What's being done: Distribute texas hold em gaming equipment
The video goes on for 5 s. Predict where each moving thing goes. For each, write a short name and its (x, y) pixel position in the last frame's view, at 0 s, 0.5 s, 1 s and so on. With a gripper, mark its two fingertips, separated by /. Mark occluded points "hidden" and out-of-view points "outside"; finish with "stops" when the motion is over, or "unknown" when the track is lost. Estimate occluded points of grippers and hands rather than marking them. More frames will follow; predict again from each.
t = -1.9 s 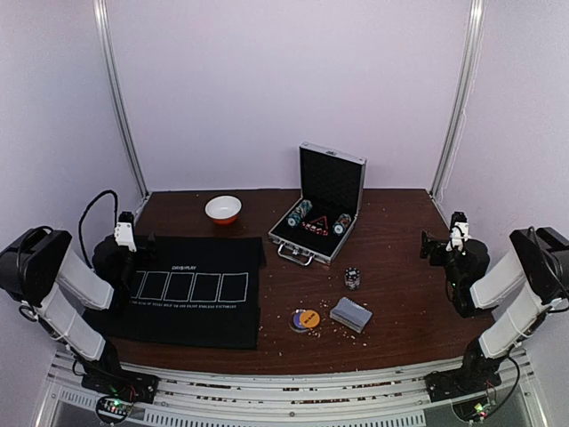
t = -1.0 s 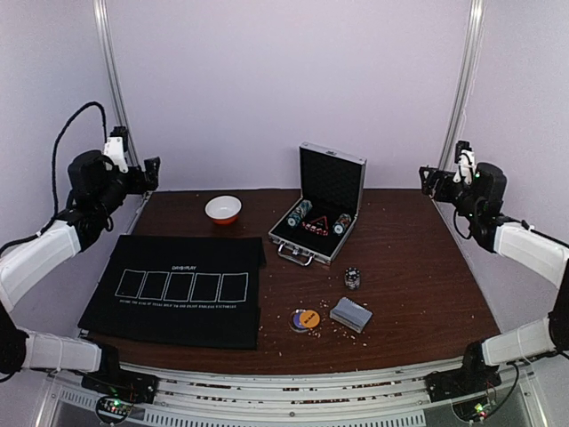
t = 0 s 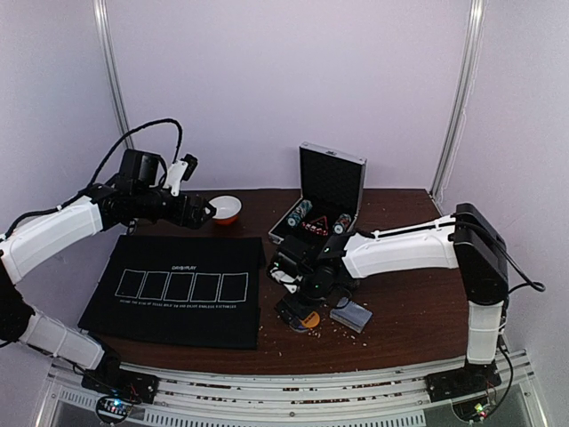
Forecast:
clear dealer button: (299, 323) (299, 323) (299, 323) (299, 323) (300, 323) (300, 324) (294, 312) (263, 260) (246, 234) (242, 233) (218, 241)
purple small blind button: (303, 319) (303, 319) (303, 321) (306, 324) (314, 329) (322, 333) stops
orange big blind button: (309, 318) (309, 320) (310, 321) (314, 325) (324, 334) (335, 343) stops
left gripper: (216, 211)/(204, 200) (216, 213)/(205, 202) (216, 214)/(206, 204) (217, 215)/(207, 205) (218, 216)/(208, 206) (220, 217)/(209, 206) (222, 218)/(212, 207) (236, 223)/(228, 211) (243, 230)/(238, 220) (243, 233)/(240, 227) (218, 241)/(216, 237)
right gripper: (290, 324)/(277, 309) (295, 326)/(283, 310) (298, 328)/(286, 311) (299, 330)/(287, 313) (301, 333)/(288, 316) (303, 336)/(289, 319) (296, 323)/(285, 306) (268, 270)/(261, 253) (251, 243)/(247, 228) (249, 244)/(242, 225) (260, 254)/(251, 232)

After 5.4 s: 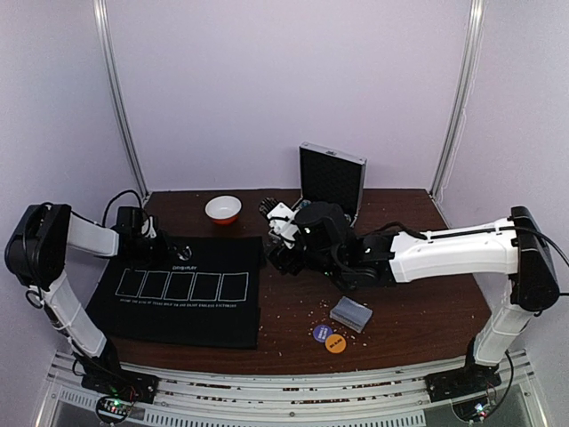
clear dealer button: (182, 254) (185, 242) (185, 246) stops
left gripper: (181, 254)/(180, 250) (183, 243)/(182, 238) (181, 248)/(180, 238) (179, 244)/(178, 232) (179, 225)/(175, 216) (181, 210)/(175, 202) stops
right gripper: (276, 266)/(269, 247) (279, 271)/(269, 253) (282, 276)/(270, 259) (291, 290)/(277, 274) (310, 321)/(296, 302) (327, 347)/(312, 326) (323, 348)/(308, 328) (319, 349)/(304, 330) (316, 348)/(302, 330) (315, 348)/(300, 330) (312, 356)/(294, 339)

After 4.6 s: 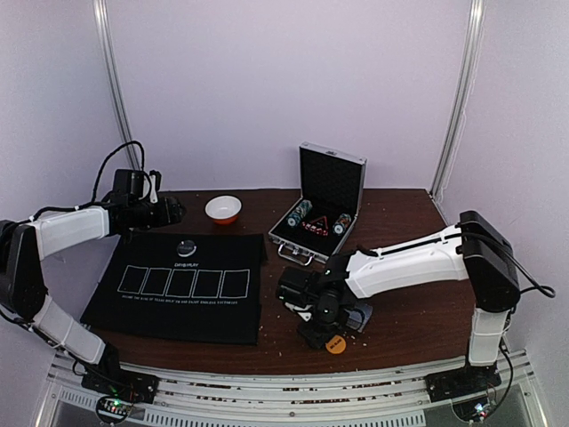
right gripper: (315, 348)/(300, 330) (311, 358)/(293, 342) (309, 367)/(288, 351) (310, 370)/(289, 355) (311, 373)/(290, 359) (311, 390)/(287, 378) (312, 403)/(288, 396) (299, 393)/(277, 387) (274, 363)/(254, 354) (248, 334)/(230, 322) (244, 335)/(224, 322)

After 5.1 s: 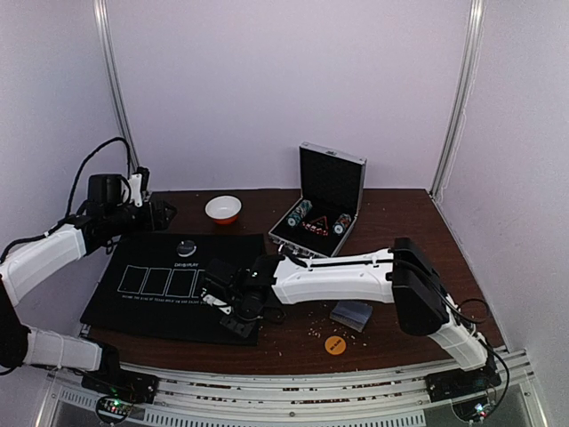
orange big blind button: (335, 345) (335, 345) (335, 345) (335, 345) hidden hidden hidden hidden (260, 315) (241, 246) (227, 245)
left gripper: (176, 213)/(170, 205) (177, 214)/(171, 206) (177, 215)/(171, 207) (179, 215)/(172, 207) (179, 215)/(172, 207) (179, 215)/(172, 207) (179, 215)/(172, 207) (179, 215)/(172, 207) (188, 213)/(181, 206) (224, 229)/(218, 217) (226, 243)/(222, 232)
right gripper: (244, 336)/(224, 323) (235, 339)/(212, 323) (282, 340)/(263, 319) (327, 360)/(314, 337) (327, 366)/(312, 348) (316, 388)/(296, 373) (311, 398)/(290, 385) (309, 402)/(288, 392) (279, 347)/(270, 337) (248, 255)/(243, 245) (235, 255)/(230, 244)

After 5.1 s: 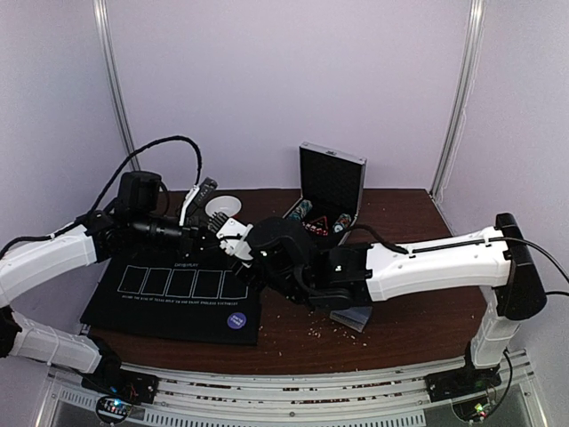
orange big blind button: (224, 246) (204, 248) (134, 268) (119, 296) (122, 304) (125, 311) stops
left gripper: (227, 246)/(222, 235) (205, 248)/(203, 244) (134, 270)/(132, 265) (117, 298)/(117, 291) (115, 310)/(120, 294) (119, 310)/(127, 288) (156, 253)/(160, 236) (188, 205)/(189, 193) (189, 213)/(194, 200) (189, 217)/(195, 206) (188, 217)/(193, 205)
right gripper: (232, 255)/(228, 245) (247, 269)/(235, 243) (301, 280)/(283, 255) (303, 286)/(282, 262) (300, 288)/(277, 266) (301, 287)/(278, 266) (326, 266)/(309, 245) (346, 251)/(335, 233) (348, 267)/(335, 258) (358, 275)/(341, 273) (359, 278)/(344, 280)

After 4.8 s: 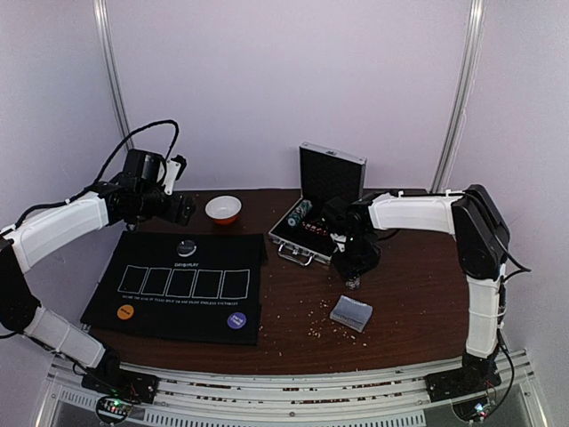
small stack of black poker chips: (352, 275) (352, 275) (351, 270) hidden hidden hidden hidden hidden hidden (247, 333) (247, 333)
left gripper: (188, 217)/(194, 206) (188, 217)/(193, 205) (187, 217)/(193, 205) (183, 216)/(188, 203) (176, 210)/(181, 196) stops
right gripper: (359, 278)/(343, 279) (358, 278)/(344, 281) (358, 273)/(344, 275) (302, 278)/(289, 275) (259, 323)/(245, 316) (253, 339)/(238, 330) (253, 340)/(238, 332) (253, 343)/(238, 334) (251, 346)/(231, 336) (249, 334)/(229, 321) (257, 300)/(237, 281)

